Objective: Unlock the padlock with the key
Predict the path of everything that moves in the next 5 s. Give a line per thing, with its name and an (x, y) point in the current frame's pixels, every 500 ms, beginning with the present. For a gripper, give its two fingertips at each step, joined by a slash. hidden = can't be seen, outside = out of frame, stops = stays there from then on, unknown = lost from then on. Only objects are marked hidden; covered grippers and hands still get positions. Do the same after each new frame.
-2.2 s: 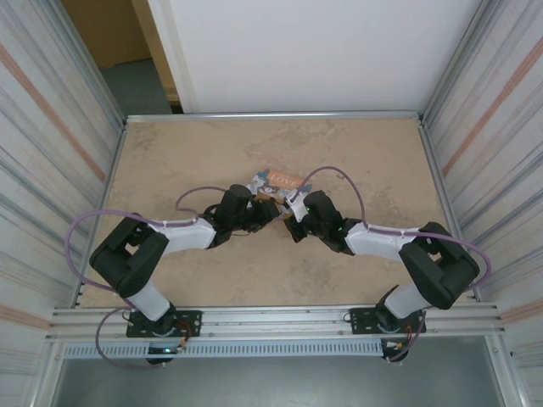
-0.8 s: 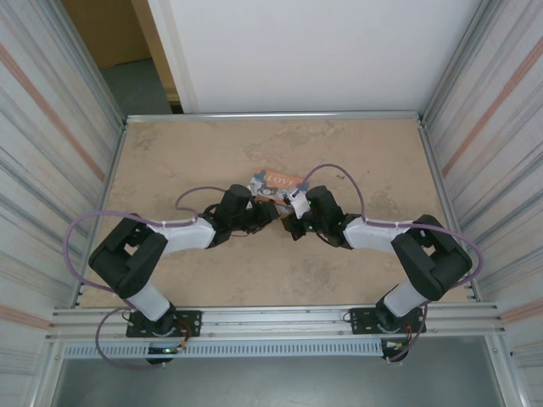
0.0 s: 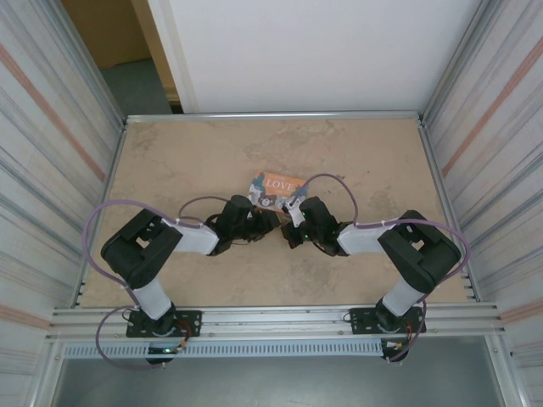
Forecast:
small blue padlock: (277, 216) (276, 219) (275, 223) (273, 224) (271, 226) (271, 226) (271, 227) (271, 227) (272, 227) (270, 227) (268, 227)
robot's left gripper: (276, 227)/(281, 223) (272, 231)/(280, 225) (239, 230)/(248, 224) (233, 241)/(240, 234) (243, 243)/(249, 235) (254, 236)/(259, 228) (266, 233)/(270, 226) (271, 231)/(274, 226) (274, 228)/(276, 224) (274, 225)/(274, 224) (265, 224)/(266, 223)
robot's right gripper: (282, 228)/(282, 228) (282, 229)/(282, 229) (281, 231)/(281, 231) (278, 234)/(278, 234) (275, 236)/(275, 236) (275, 236)/(275, 236) (275, 236)/(275, 236) (275, 236)/(275, 236) (276, 235)/(276, 235) (277, 229)/(281, 231) (284, 221)/(300, 221)

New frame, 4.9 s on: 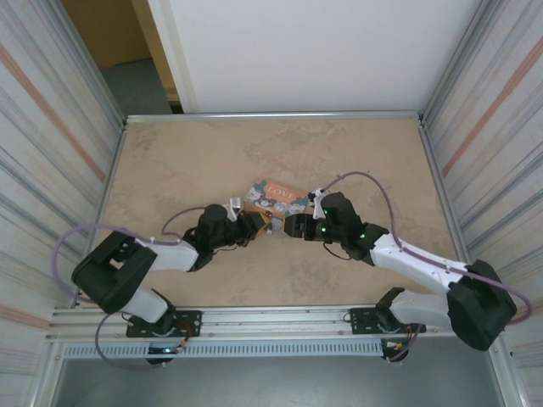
orange LOVE tin box: (276, 201) (272, 209) (270, 216) stops
small blue padlock: (269, 226) (263, 231) (259, 236) (260, 238) hidden hidden hidden hidden hidden hidden hidden
small silver key: (269, 232) (263, 237) (259, 241) hidden hidden hidden hidden hidden hidden hidden hidden
robot's left gripper: (268, 223)/(269, 222) (258, 228)/(259, 227) (257, 233)/(258, 231) (258, 239)/(259, 238) stops
robot's right gripper: (284, 224)/(296, 225) (289, 223)/(308, 211) (282, 247)/(297, 222) (277, 257)/(283, 233) (267, 251)/(270, 239) (265, 249)/(266, 243) (264, 247)/(265, 243) stops

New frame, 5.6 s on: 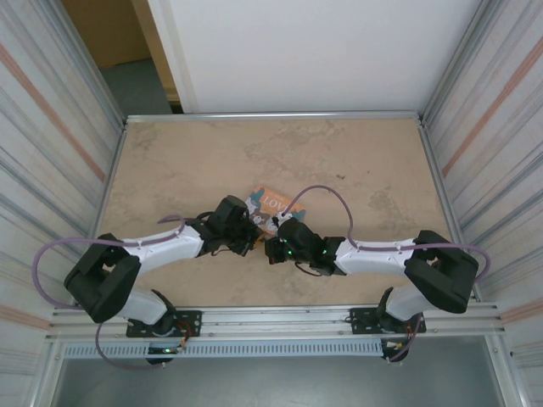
orange LOVE tin box: (275, 212) (276, 211) (281, 208) (287, 205) (289, 205) (289, 205) (289, 206) (289, 206) (288, 207) (279, 211) (272, 213)
small blue padlock: (263, 237) (265, 235) (272, 232) (282, 231) (282, 234) (281, 235) (281, 235) (281, 235) (282, 236) (281, 240) (280, 242)
small silver key: hidden hidden hidden (283, 240) (281, 241) (278, 242) (278, 242) (278, 242) (278, 243) (276, 246) (276, 248)
robot's left gripper: (262, 239)/(263, 238) (262, 242)/(266, 235) (244, 245)/(255, 232) (230, 238)/(243, 227) (217, 235)/(231, 224) (209, 221)/(231, 211) (230, 205)/(251, 200) (255, 197)/(271, 193) (263, 206)/(276, 203) (252, 224)/(266, 221) (244, 227)/(259, 222)
robot's right gripper: (267, 244)/(267, 244) (270, 244)/(270, 244) (275, 242)/(275, 242) (283, 243)/(283, 243) (289, 244)/(294, 244) (299, 225)/(316, 228) (316, 217)/(337, 227) (305, 210)/(325, 221) (299, 201)/(318, 210) (281, 197)/(302, 202) (273, 193)/(294, 197)

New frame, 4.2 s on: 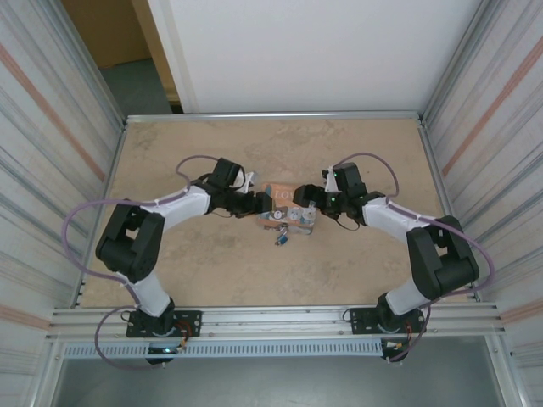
orange LOVE tin box: (288, 208) (273, 213) stops
robot's left gripper: (260, 212)/(273, 209) (249, 231)/(263, 227) (238, 220)/(253, 215) (238, 216)/(248, 213) (255, 211)/(262, 208) (258, 209)/(262, 208) (255, 218)/(259, 216) stops
robot's right gripper: (294, 199)/(314, 206) (273, 195)/(293, 199) (285, 187)/(307, 192) (305, 204)/(326, 207) (297, 232)/(314, 235) (284, 239)/(298, 239) (280, 238)/(292, 239) (277, 236)/(287, 236) (275, 233)/(283, 233) (273, 233)/(280, 233) (274, 233)/(278, 234)

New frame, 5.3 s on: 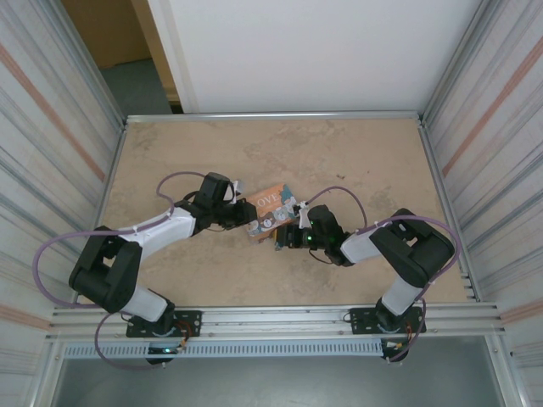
small blue padlock: (279, 242) (279, 242) (278, 242) (278, 242) (278, 242) (278, 242) (280, 241) (281, 240) (281, 236) (281, 230) (285, 226)
small silver key: (277, 248) (277, 248) (277, 248) (276, 249) (275, 250) (275, 250) (277, 249) (278, 248) (277, 243) (276, 237) (280, 232)
robot's right gripper: (274, 233)/(278, 233) (275, 235)/(281, 235) (275, 234)/(281, 234) (274, 233)/(279, 233) (275, 233)/(278, 233) (276, 234)/(276, 234) (278, 235)/(278, 235) (283, 232)/(283, 232) (282, 228)/(282, 228) (282, 221)/(282, 221) (287, 218)/(287, 218)

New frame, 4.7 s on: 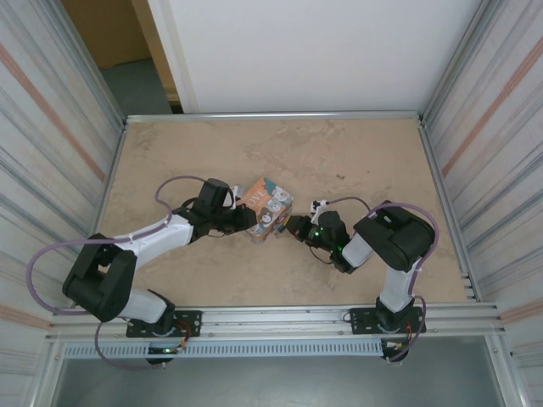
small blue padlock: (281, 227) (288, 225) (296, 222) (305, 219) (310, 239) (308, 261) (300, 276) (296, 276) stops
small silver key: (276, 234) (283, 231) (291, 229) (301, 226) (308, 248) (308, 271) (302, 286) (298, 286) stops
robot's left gripper: (255, 222)/(258, 221) (254, 222)/(256, 221) (252, 222)/(256, 221) (243, 219)/(252, 217) (217, 224)/(231, 220) (205, 233)/(221, 229) (204, 235)/(221, 231) (204, 236)/(221, 231) (203, 236)/(220, 231) (201, 235)/(219, 229) (183, 229)/(204, 219)
robot's right gripper: (284, 220)/(284, 220) (289, 218)/(289, 218) (297, 217)/(297, 217) (310, 211)/(310, 211) (319, 211)/(319, 211) (306, 258)/(306, 258) (292, 270)/(292, 270) (287, 269)/(288, 269) (286, 268)/(292, 268) (297, 246)/(307, 247) (326, 220)/(346, 223)

